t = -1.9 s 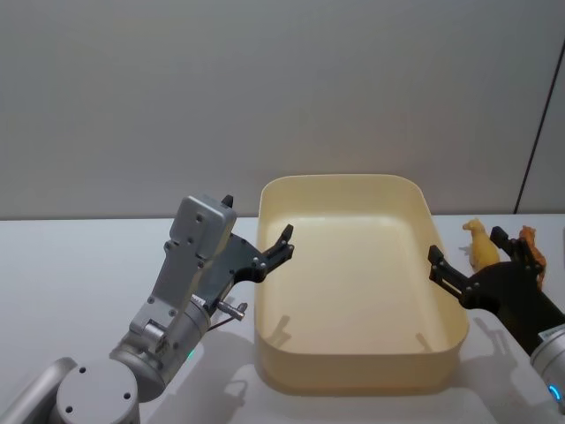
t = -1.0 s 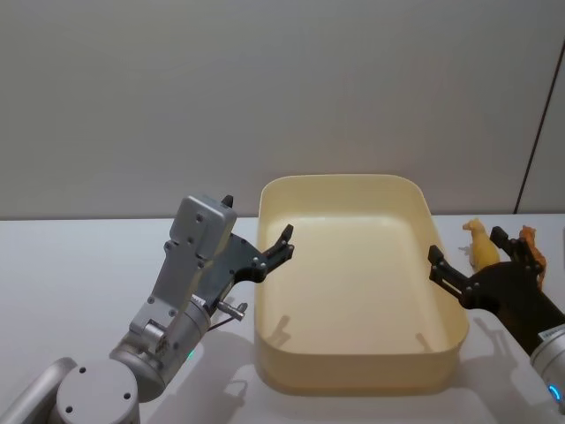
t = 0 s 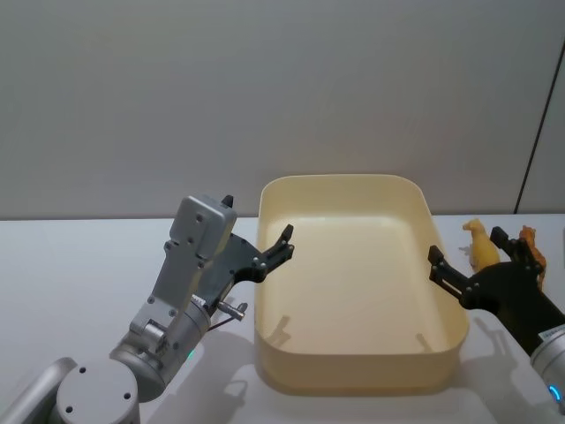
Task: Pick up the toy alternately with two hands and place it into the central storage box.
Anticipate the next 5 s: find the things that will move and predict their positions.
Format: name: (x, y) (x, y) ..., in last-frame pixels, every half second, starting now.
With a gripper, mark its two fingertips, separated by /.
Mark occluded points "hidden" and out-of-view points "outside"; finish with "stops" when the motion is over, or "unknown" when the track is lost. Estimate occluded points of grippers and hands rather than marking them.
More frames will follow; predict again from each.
orange striped toy tiger: (530, 256) (530, 256) (530, 256) (530, 256) (530, 256) (530, 256) (525, 253) (533, 253) (563, 247) (503, 253) (440, 259)
robot's right gripper: (432, 250)/(491, 231) (474, 261)/(535, 243) (527, 275)/outside (534, 278)/outside (519, 275)/outside (503, 267)/(553, 256) (507, 261)/(534, 255) (521, 262)/(536, 259) outside (550, 237)/outside (466, 221)/(482, 215)

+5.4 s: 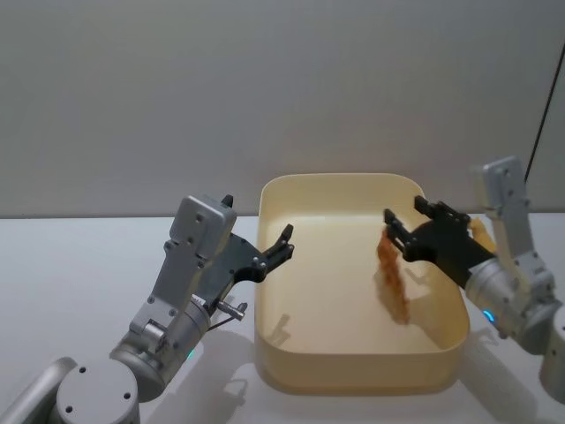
orange striped toy tiger: (390, 263) (367, 294) stops
yellow toy animal: (483, 253) hidden hidden (483, 253) (483, 253) (483, 253) (483, 253) (487, 249) (492, 244) (508, 226) (534, 176)
robot's right gripper: (387, 212)/(412, 201) (390, 209)/(438, 189) (478, 209)/(534, 194) (526, 239)/outside (522, 252)/outside (489, 248)/(543, 234) (471, 257)/(522, 242) (472, 260)/(507, 250) (480, 259)/(498, 254) (496, 237)/(515, 233) (521, 187)/(543, 184)

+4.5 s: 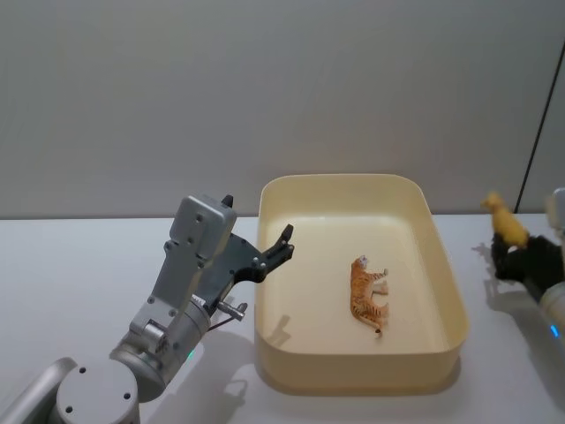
yellow toy animal: (508, 226) (534, 176) (472, 168) (422, 241) (400, 280) stops
robot's left gripper: (227, 204)/(284, 232) (227, 204)/(284, 232) (227, 204)/(284, 232) (227, 204)/(284, 232) (227, 204)/(284, 232) (228, 203)/(284, 231) (231, 188)/(289, 212) (205, 173)/(262, 191) (195, 190)/(249, 205) (194, 227)/(244, 238) (188, 249)/(236, 256)
robot's right gripper: (496, 237)/(515, 233) (521, 187)/(543, 184) (462, 175)/(482, 171) (393, 191)/(421, 183) (392, 188)/(443, 175) (450, 167)/(506, 160) (472, 159)/(529, 155) (478, 157)/(537, 153) stops

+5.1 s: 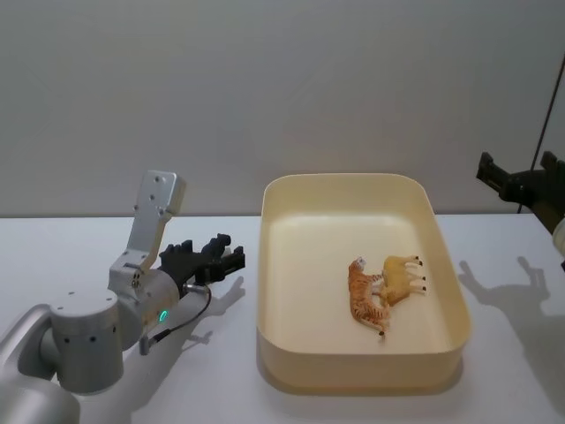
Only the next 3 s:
black toy animal: (211, 261) (208, 261) (208, 251) (207, 242) (222, 192) (248, 159) (286, 165)
robot's left gripper: (185, 250)/(234, 257) (185, 254)/(223, 259) (194, 257)/(210, 259) (194, 248)/(209, 249) (202, 185)/(217, 186) (233, 147)/(249, 150) (271, 154)/(285, 161)

